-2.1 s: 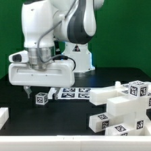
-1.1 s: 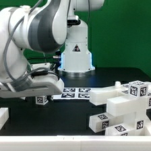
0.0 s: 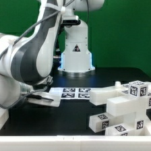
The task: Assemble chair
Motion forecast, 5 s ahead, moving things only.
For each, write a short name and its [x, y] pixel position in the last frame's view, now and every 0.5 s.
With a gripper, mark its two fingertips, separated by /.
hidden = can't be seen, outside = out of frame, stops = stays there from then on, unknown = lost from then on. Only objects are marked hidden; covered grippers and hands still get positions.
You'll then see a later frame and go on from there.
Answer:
white cube nut with tags: hidden hidden [42, 94] [51, 74] [67, 69] [83, 64] [97, 65] [104, 65] [115, 72] [119, 76] [117, 79]
gripper: [32, 98]/[49, 101] [37, 99]/[44, 100] [38, 94]/[46, 95] [45, 77]/[55, 76] [50, 76]/[60, 75] [77, 64]/[88, 64] [89, 64]/[101, 64] [98, 64]/[109, 64] [109, 72]/[120, 72] [113, 75]/[124, 75] [111, 78]/[122, 78]

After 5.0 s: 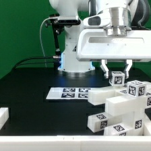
white cube nut with tags: [117, 79] [117, 79] [116, 79] [115, 79] [117, 79] [116, 79] [120, 78] [114, 79] [112, 80] [117, 79] [116, 79]
gripper: [111, 78]/[122, 78] [111, 78]/[122, 78] [109, 78]/[124, 78] [105, 79]/[130, 78] [110, 76]/[135, 74] [108, 78]/[133, 76] [115, 78]/[126, 77] [109, 78]/[120, 79] [106, 78]/[116, 80] [110, 78]/[118, 80] [105, 77]/[123, 82]

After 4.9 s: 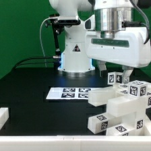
gripper: [106, 77]/[122, 82] [107, 76]/[133, 77] [106, 79]/[131, 77] [111, 79]/[125, 78] [111, 79]/[123, 79] [111, 79]/[119, 80] [112, 79]/[118, 81] [108, 78]/[122, 82] [103, 79]/[128, 79] [106, 81]/[132, 79] [111, 82]/[126, 81]

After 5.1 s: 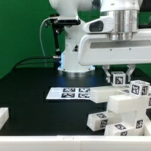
white cube nut with tags: [118, 79] [115, 80] [114, 80] [116, 80] [117, 80] [117, 80] [117, 80] [118, 80] [114, 81] [116, 81] [116, 81]
gripper: [113, 82]/[124, 81] [110, 82]/[120, 83] [110, 82]/[118, 84] [108, 82]/[123, 85] [104, 81]/[129, 82] [105, 82]/[131, 81] [109, 82]/[130, 81] [113, 82]/[123, 83] [112, 83]/[119, 84] [113, 82]/[122, 84] [107, 82]/[132, 83]

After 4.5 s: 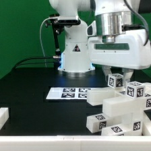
white cube nut with tags: [116, 81] [116, 81] [117, 81] [117, 81] [117, 81] [119, 82] [119, 82] [119, 82] [120, 82] [120, 82] [118, 82]
gripper: [113, 82]/[122, 84] [107, 82]/[132, 83] [103, 83]/[129, 82] [109, 83]/[125, 83] [112, 83]/[123, 84] [114, 83]/[122, 85] [109, 83]/[128, 86] [108, 83]/[134, 83] [108, 84]/[132, 82] [114, 84]/[126, 83] [114, 83]/[124, 85]

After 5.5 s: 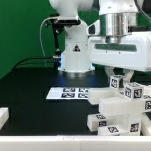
white cube nut with tags: [118, 82] [119, 82] [119, 82] [118, 83] [116, 83] [116, 83] [117, 83] [117, 83] [117, 83] [118, 83] [113, 84]
white chair assembly: [123, 112] [123, 112] [123, 112] [122, 112] [121, 112] [120, 113] [120, 113] [120, 113] [120, 112] [120, 112] [117, 113]
gripper: [115, 83]/[123, 85] [107, 83]/[133, 84] [108, 85]/[132, 83] [113, 85]/[127, 84] [113, 85]/[123, 86] [112, 85]/[124, 86] [107, 84]/[132, 84] [106, 83]/[133, 83] [106, 84]/[129, 81] [112, 83]/[123, 83] [109, 83]/[120, 84]

